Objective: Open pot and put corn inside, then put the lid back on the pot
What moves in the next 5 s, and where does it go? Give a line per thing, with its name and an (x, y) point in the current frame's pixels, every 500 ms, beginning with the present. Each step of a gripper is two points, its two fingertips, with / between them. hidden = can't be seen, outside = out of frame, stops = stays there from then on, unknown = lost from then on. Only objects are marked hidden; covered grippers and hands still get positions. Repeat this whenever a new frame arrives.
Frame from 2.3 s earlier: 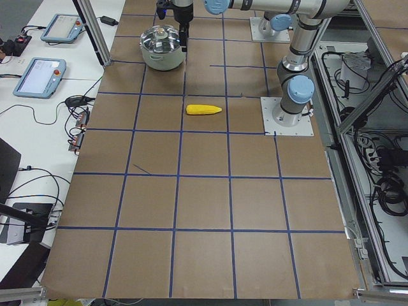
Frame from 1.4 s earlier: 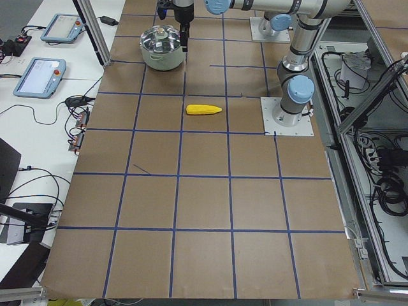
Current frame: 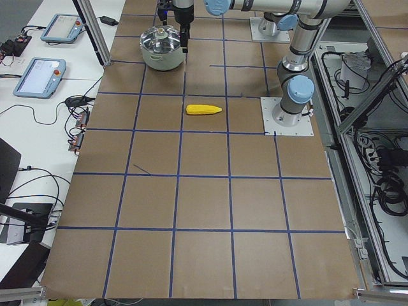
glass pot lid: (161, 38) (161, 38) (161, 38) (161, 38) (161, 38) (160, 37) (158, 12) hidden hidden hidden hidden
robot's left gripper: (186, 53)/(188, 40) (186, 53)/(187, 40) (186, 53)/(187, 40) (186, 54)/(187, 40) (186, 53)/(187, 40) (185, 54)/(187, 41) (186, 64)/(188, 50) (196, 87)/(198, 72) (198, 104)/(200, 90) (198, 114)/(200, 101) (198, 115)/(199, 107)
robot's right gripper: (166, 26)/(165, 18) (162, 35)/(162, 25) (162, 36)/(162, 26) (162, 38)/(161, 29) (162, 38)/(161, 31) (161, 36)/(160, 30) (160, 14)/(159, 8) outside stops

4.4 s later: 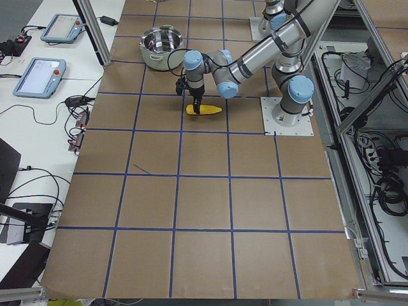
glass pot lid: hidden hidden (156, 0) hidden hidden hidden hidden hidden hidden hidden (161, 34)
yellow corn cob: (203, 110) (200, 107) (193, 96) (176, 66) (167, 50) (164, 45) stops
robot's left gripper: (198, 113)/(200, 100) (198, 116)/(199, 106) (190, 103)/(190, 98) (172, 70)/(172, 66) (158, 46)/(159, 42) (155, 39)/(156, 36) (157, 42)/(158, 33) (155, 41)/(157, 29) (161, 47)/(164, 35) (182, 57)/(185, 45) (188, 53)/(189, 40)
robot's right gripper: outside outside outside outside outside outside outside outside outside (160, 17)/(160, 12) (161, 30)/(161, 25)

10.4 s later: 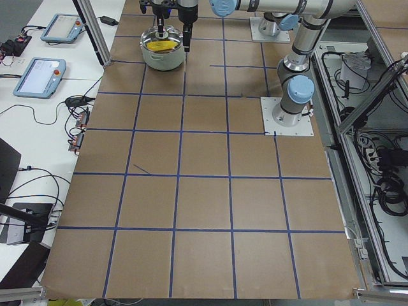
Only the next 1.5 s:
robot's right gripper: (162, 38)/(162, 32) (160, 37)/(160, 28) (155, 22)/(156, 12) outside

